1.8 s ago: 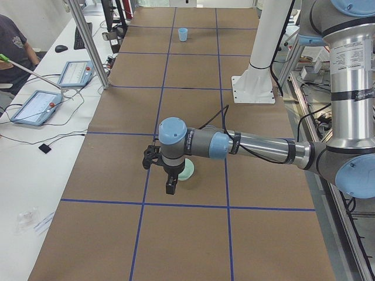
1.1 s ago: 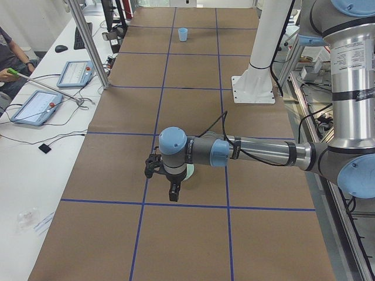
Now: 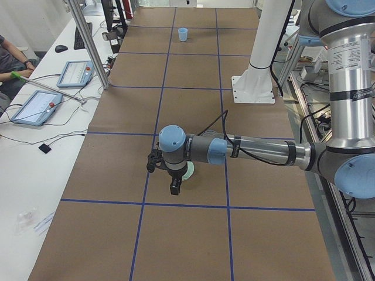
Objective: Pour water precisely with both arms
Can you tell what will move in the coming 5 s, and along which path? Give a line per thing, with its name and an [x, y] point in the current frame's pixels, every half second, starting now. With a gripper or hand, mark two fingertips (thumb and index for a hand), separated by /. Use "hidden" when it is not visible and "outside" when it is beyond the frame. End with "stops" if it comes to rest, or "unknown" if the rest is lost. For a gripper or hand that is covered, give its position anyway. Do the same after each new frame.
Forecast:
light green bowl: [182, 169] [182, 169] hidden hidden hidden hidden [183, 85] [185, 85] [187, 84] [190, 84] [190, 84]
hand on the left: [29, 71]/[32, 73] [28, 71]/[31, 73] [27, 67]/[30, 70] [26, 62]/[30, 66] [25, 59]/[29, 63] [23, 60]/[27, 64] [20, 61]/[25, 64] [21, 62]/[25, 65] [22, 63]/[26, 66] [23, 64]/[27, 67] [25, 66]/[29, 69]
hand on the right: [31, 69]/[33, 71] [31, 69]/[33, 71] [29, 69]/[31, 72] [28, 70]/[30, 73] [26, 70]/[29, 74] [25, 71]/[28, 75] [24, 71]/[27, 75] [24, 71]/[27, 75] [24, 70]/[27, 75] stops
robot's left gripper: [178, 189]/[182, 171] [175, 189]/[179, 172] [178, 187]/[182, 171] [179, 184]/[181, 176] [176, 165]/[176, 165] [173, 129]/[173, 128] [184, 99]/[184, 98] [191, 89]/[191, 89] [192, 90]/[192, 89] [190, 90]/[190, 84] [182, 85]/[181, 73]

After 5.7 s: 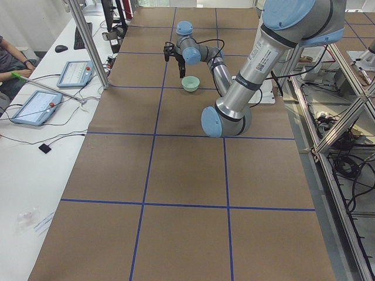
robot's right gripper: outside outside [191, 6]/[188, 1] [196, 11]/[191, 8] [195, 17]/[190, 14] [192, 24]/[187, 21] [191, 28]/[185, 25] [190, 31]/[184, 28] [189, 32]/[184, 29] [190, 34]/[184, 31] [189, 36]/[183, 33]

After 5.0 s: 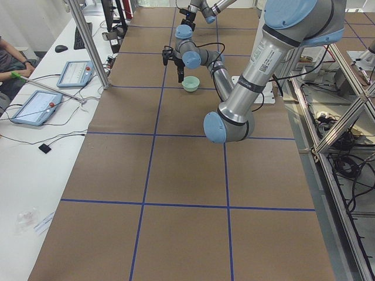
light blue cup: hidden hidden hidden hidden hidden hidden [174, 47] [179, 53] [185, 60] [191, 66] [191, 67]
robot's left gripper: [180, 83]/[179, 71] [180, 83]/[179, 72] [180, 84]/[179, 72] [180, 84]/[179, 72] [179, 84]/[178, 73] [173, 92]/[173, 80] [167, 105]/[169, 93] [165, 119]/[168, 107] [169, 127]/[170, 114] stops
robot's right gripper: [189, 36]/[183, 33] [188, 36]/[182, 33] [187, 37]/[181, 34] [187, 37]/[182, 35] [184, 37]/[179, 35] [175, 40]/[170, 38] [175, 50]/[170, 46] [187, 60]/[182, 55] [195, 66]/[189, 61] [197, 71]/[190, 65] [197, 72]/[190, 65]

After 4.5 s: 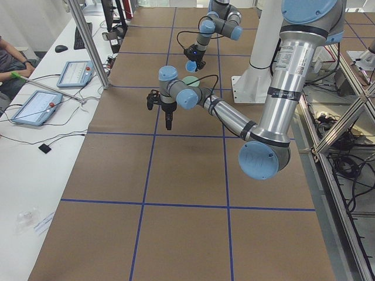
light blue cup: [191, 66] [191, 67] [192, 67] [192, 67] [193, 66] [193, 66] [193, 66] [192, 61] [191, 54] [190, 48] [188, 42]
robot's right gripper: [197, 71]/[190, 64] [197, 72]/[190, 65] [197, 69]/[190, 63] [197, 68]/[190, 61] [198, 67]/[191, 60] [198, 66]/[191, 60] [198, 68]/[192, 61] [198, 66]/[192, 58] [194, 59]/[190, 52] [189, 50]/[186, 45] [188, 43]/[185, 39]

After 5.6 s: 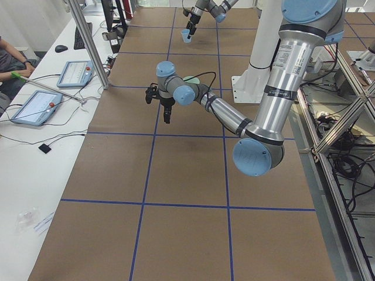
robot's left gripper: [168, 123]/[170, 110] [168, 123]/[170, 110] [168, 123]/[170, 110] [168, 122]/[170, 110] [168, 122]/[170, 109] [168, 120]/[170, 107] [176, 107]/[176, 95] [190, 96]/[189, 85] [192, 92]/[191, 83] [193, 94]/[192, 86] [194, 93]/[194, 87]
robot's right gripper: [189, 38]/[187, 35] [190, 36]/[188, 33] [191, 36]/[189, 33] [192, 36]/[189, 32] [194, 33]/[191, 29] [198, 30]/[195, 27] [201, 24]/[198, 22] [195, 21]/[193, 18] [186, 18]/[183, 14] [180, 17]/[178, 13] [180, 17]/[178, 13]

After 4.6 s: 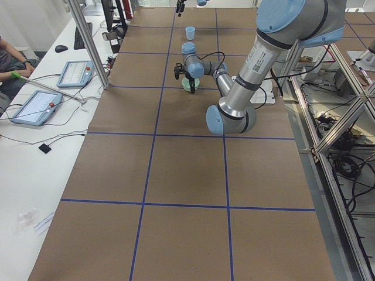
light green bowl: [190, 84] [191, 84] [192, 84] [183, 86] [177, 99] [176, 124] [175, 149] [176, 157] [177, 160] stops
robot's left gripper: [193, 94]/[193, 87] [194, 93]/[194, 88] [193, 89]/[193, 89] [181, 88]/[181, 88] [174, 115]/[174, 115] [174, 146]/[174, 146] [172, 160]/[172, 160] [173, 164]/[173, 164] [175, 167]/[175, 166] [172, 175]/[176, 163] [158, 175]/[164, 159]
robot's right gripper: [180, 17]/[178, 13] [180, 17]/[178, 13] [179, 16]/[177, 13] [177, 17]/[175, 13] [174, 15]/[172, 10] [173, 12]/[171, 7] [173, 12]/[171, 7] [173, 12]/[171, 7] [173, 12]/[171, 7] [173, 12]/[171, 7] [173, 8]/[171, 3]

